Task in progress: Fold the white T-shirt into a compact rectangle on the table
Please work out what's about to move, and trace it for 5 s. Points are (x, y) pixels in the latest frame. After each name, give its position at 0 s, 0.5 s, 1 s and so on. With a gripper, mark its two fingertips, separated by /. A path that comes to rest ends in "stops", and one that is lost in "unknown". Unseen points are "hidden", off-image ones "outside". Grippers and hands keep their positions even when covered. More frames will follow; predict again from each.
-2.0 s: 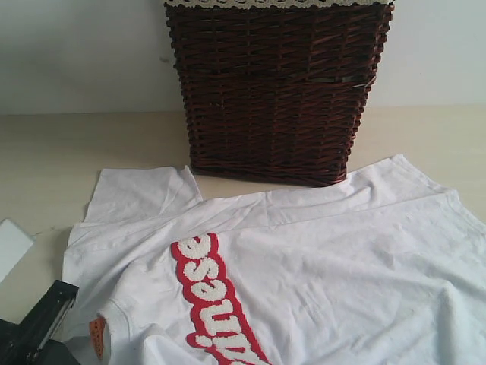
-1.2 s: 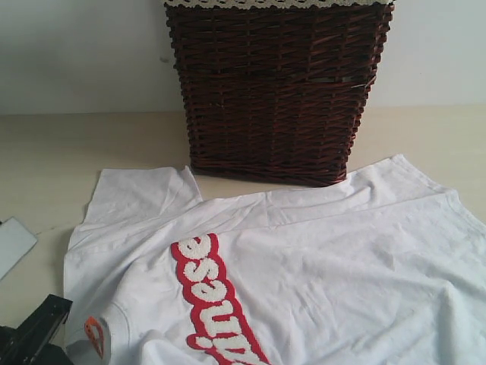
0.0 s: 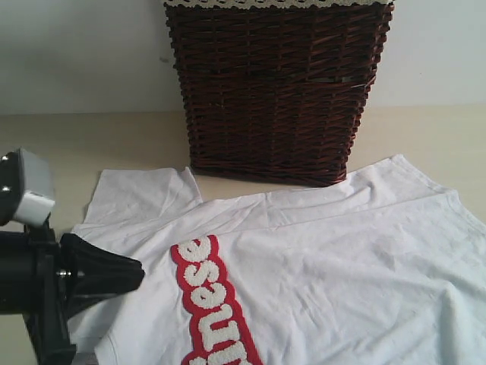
white T-shirt with red lettering: (287, 282) (287, 282) (279, 277) (262, 271) (258, 270) stops
robot's left gripper: (141, 278)/(144, 287) (136, 290)/(136, 291) (149, 237)/(149, 238) (103, 203)/(103, 203) (109, 166)/(109, 167) (123, 352)/(123, 352) outside outside outside outside outside

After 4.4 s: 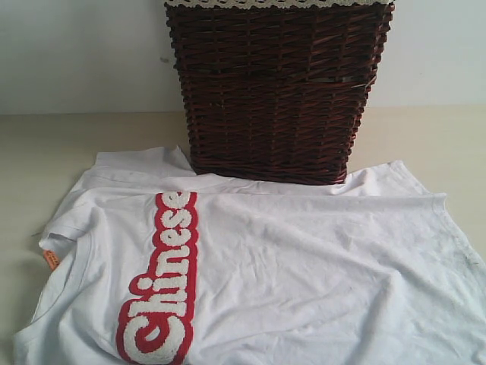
robot's left gripper: outside outside outside outside outside outside outside (121, 345)/outside outside outside (101, 344)/(100, 346)

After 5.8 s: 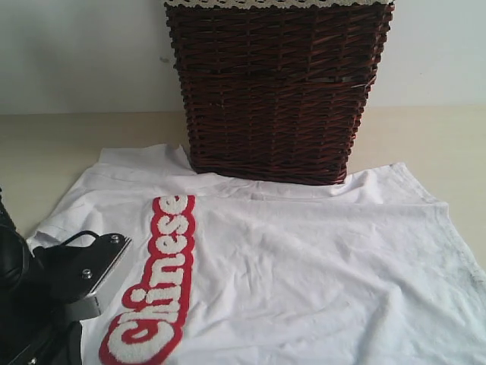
robot's left gripper: outside outside (138, 288)/(138, 290) (138, 295)/(150, 324) (136, 248)/(150, 275) outside outside outside outside outside outside

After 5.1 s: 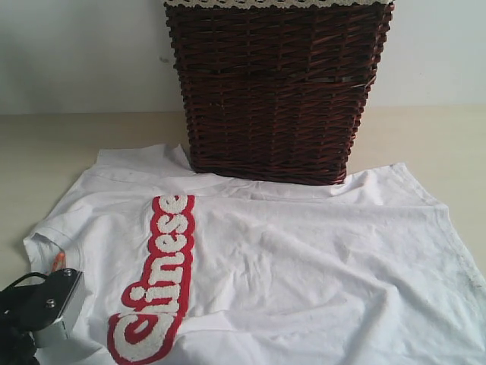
white T-shirt with red lettering: (254, 271) (254, 271) (256, 270) (258, 269) (259, 268) (265, 263) stops
robot's left gripper: outside outside (88, 363)/(88, 363) (89, 271)/(89, 271) (119, 271)/(119, 272) (113, 272)/(113, 272) (107, 265)/(127, 276) (95, 218)/(112, 237) (44, 302)/(55, 330) (52, 305)/(57, 317) (64, 320)/(65, 322)

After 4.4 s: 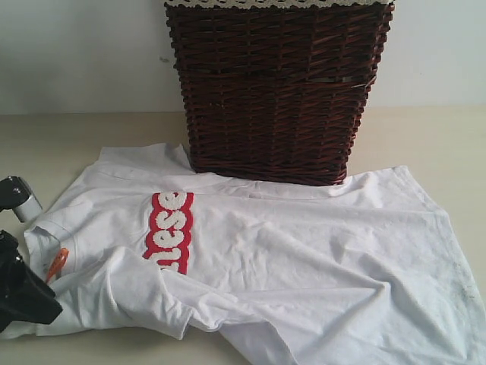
white T-shirt with red lettering: (266, 262) (265, 262) (263, 264) (259, 267) (255, 269) (252, 271) stops
robot's left gripper: (50, 300)/(57, 318) (64, 319)/(64, 321) (61, 342)/(61, 344) (63, 278)/(64, 279) (28, 250)/(29, 251) (18, 353)/(19, 354) outside outside outside outside outside

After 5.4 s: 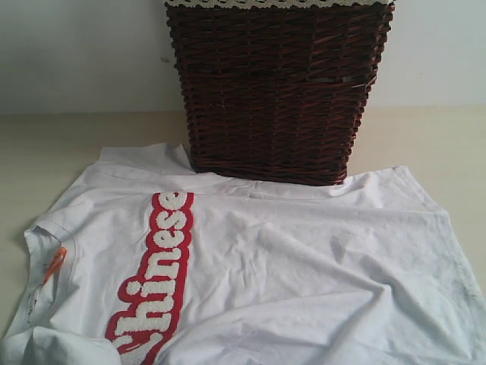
white T-shirt with red lettering: (251, 272) (251, 272) (251, 272) (252, 272) (251, 269) (222, 268) (218, 267) (217, 267) (217, 267) (215, 269) (213, 271)
robot's left gripper: outside outside (82, 196)/(82, 196) (116, 222)/(117, 222) (126, 205)/(126, 205) (103, 199)/(104, 199) (93, 153)/(109, 153) (78, 318)/(78, 318) outside outside outside

